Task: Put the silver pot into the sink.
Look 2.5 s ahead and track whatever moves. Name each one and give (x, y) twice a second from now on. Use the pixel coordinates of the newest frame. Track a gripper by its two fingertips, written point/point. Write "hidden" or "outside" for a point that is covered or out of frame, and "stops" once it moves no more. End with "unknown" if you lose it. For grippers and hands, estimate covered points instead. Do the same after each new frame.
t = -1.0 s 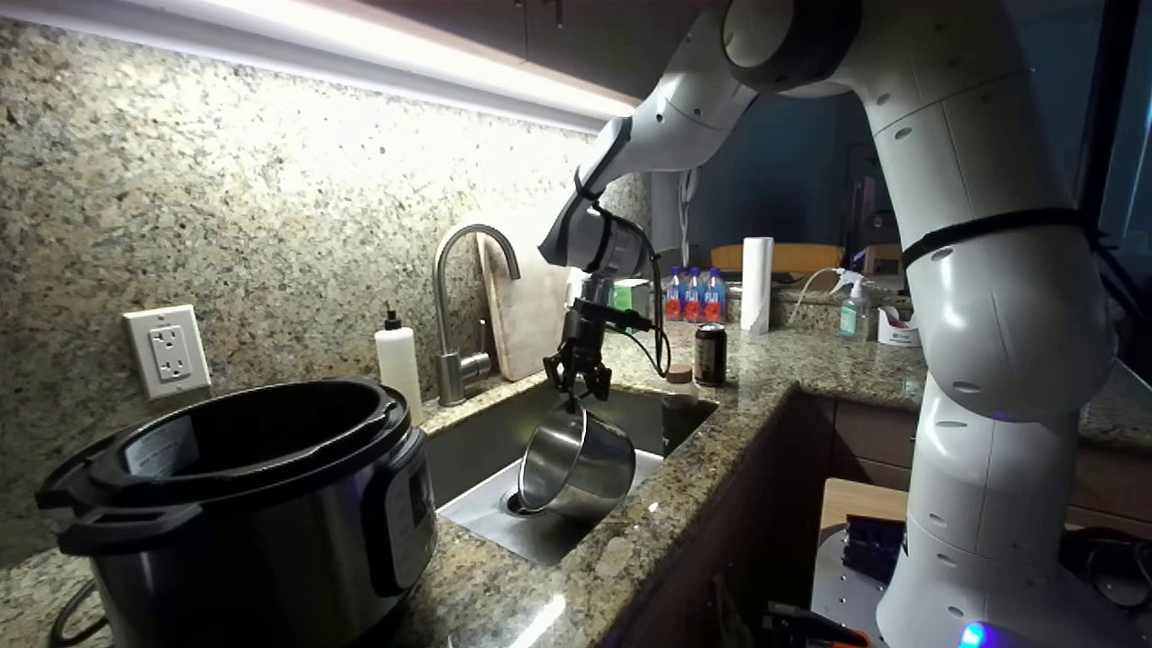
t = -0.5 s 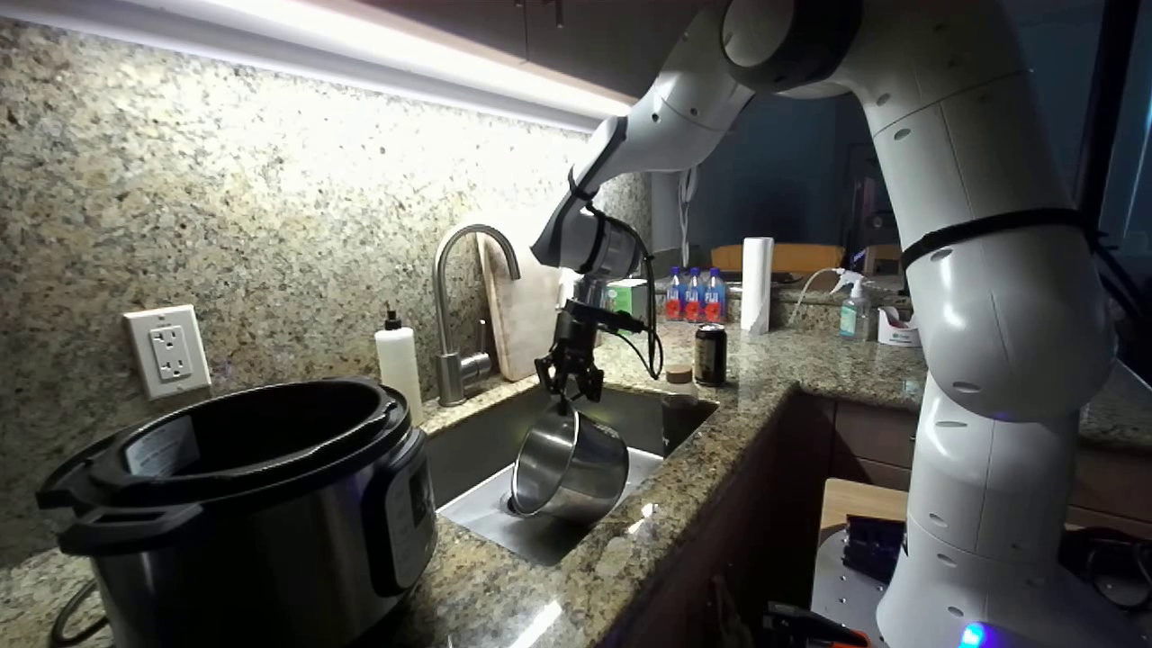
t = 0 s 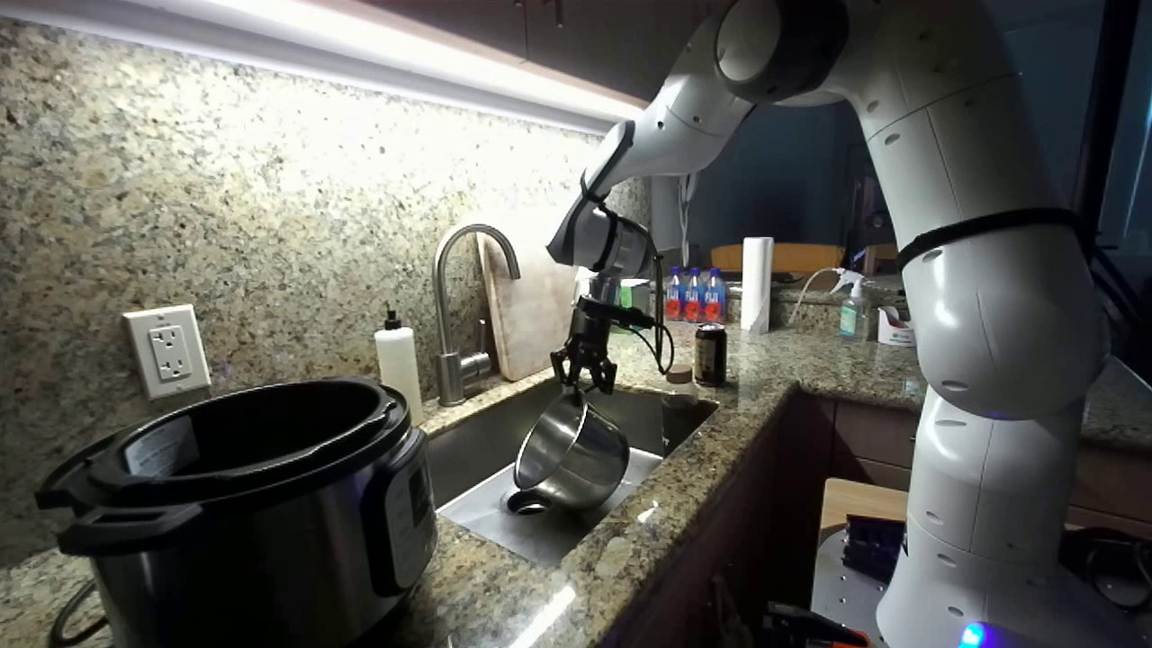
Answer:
gripper: (576, 409)/(576, 409) (594, 403)/(583, 401) (605, 401)/(573, 395) stops

